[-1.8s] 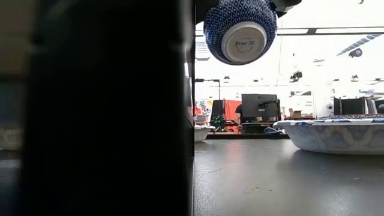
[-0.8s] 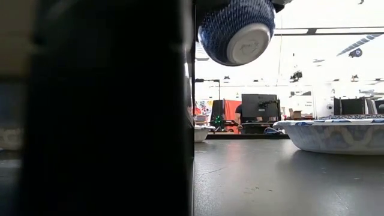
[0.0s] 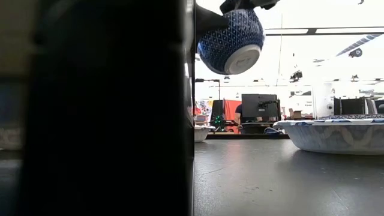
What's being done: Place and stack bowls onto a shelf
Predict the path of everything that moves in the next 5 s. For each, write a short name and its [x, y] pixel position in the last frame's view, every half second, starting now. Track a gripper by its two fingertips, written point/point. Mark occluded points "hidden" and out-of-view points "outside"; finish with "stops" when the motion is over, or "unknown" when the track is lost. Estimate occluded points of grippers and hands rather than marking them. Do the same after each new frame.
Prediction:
blue patterned ceramic bowl: [230, 41] [203, 48] hidden hidden hidden hidden hidden hidden hidden hidden hidden
right gripper: [238, 21]/[245, 23] [240, 20]/[248, 21] [245, 23]/[250, 24] [249, 27]/[253, 27] [248, 27]/[255, 26] [246, 26]/[255, 27] [245, 27]/[255, 28] [245, 29]/[255, 29] [254, 37]/[261, 36] [284, 61]/[284, 60] [318, 89]/[316, 89]

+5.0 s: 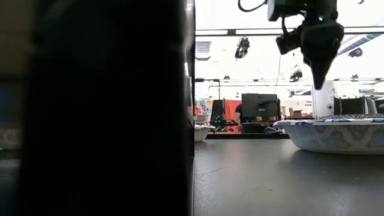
gray floral ceramic bowl: [350, 128] [350, 128] [350, 128] [350, 128] [350, 128] [350, 128] [350, 127] [328, 110] [289, 71] [265, 40] [257, 22]
right gripper: [318, 89]/[316, 89] [319, 92]/[315, 91] [320, 97]/[318, 96] [321, 107]/[331, 107] [316, 112]/[328, 113] [325, 128]/[335, 127] [333, 128]/[338, 126] [319, 107]/[321, 105] [292, 56]/[294, 57] [279, 23]/[281, 26] [279, 16]/[282, 20]

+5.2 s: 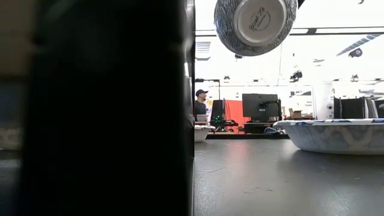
gray floral ceramic bowl: [256, 16] [245, 5] [235, 1] [232, 2] [230, 1] [227, 1] [224, 1] [221, 1] [219, 2] stops
right gripper: [281, 16]/[283, 19] [273, 7]/[276, 9] [263, 3]/[266, 5] [261, 5]/[264, 6] [257, 3]/[260, 5] [255, 2]/[258, 4] outside outside outside [240, 6]/[243, 8] [237, 4]/[240, 6]

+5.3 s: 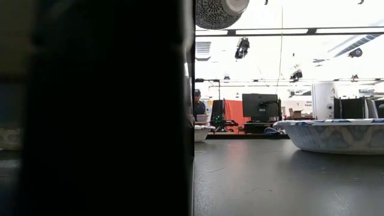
gray floral ceramic bowl: [216, 3] [216, 3] [217, 2] [217, 2] [208, 14] hidden hidden hidden hidden hidden hidden
right gripper: [235, 3]/[238, 5] [235, 3]/[238, 5] [235, 3]/[238, 5] [234, 3]/[239, 4] [226, 12]/[231, 14] [226, 22]/[229, 21] [232, 25]/[234, 25] stops

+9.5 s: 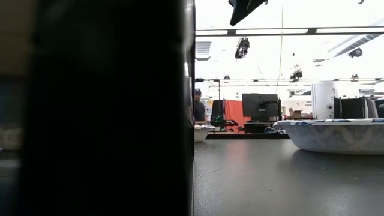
patterned paper bowl: [18, 138] [18, 138] [18, 138] [18, 138] [18, 138] [18, 138] [18, 138] [18, 138] [18, 138] [19, 138] [27, 138]

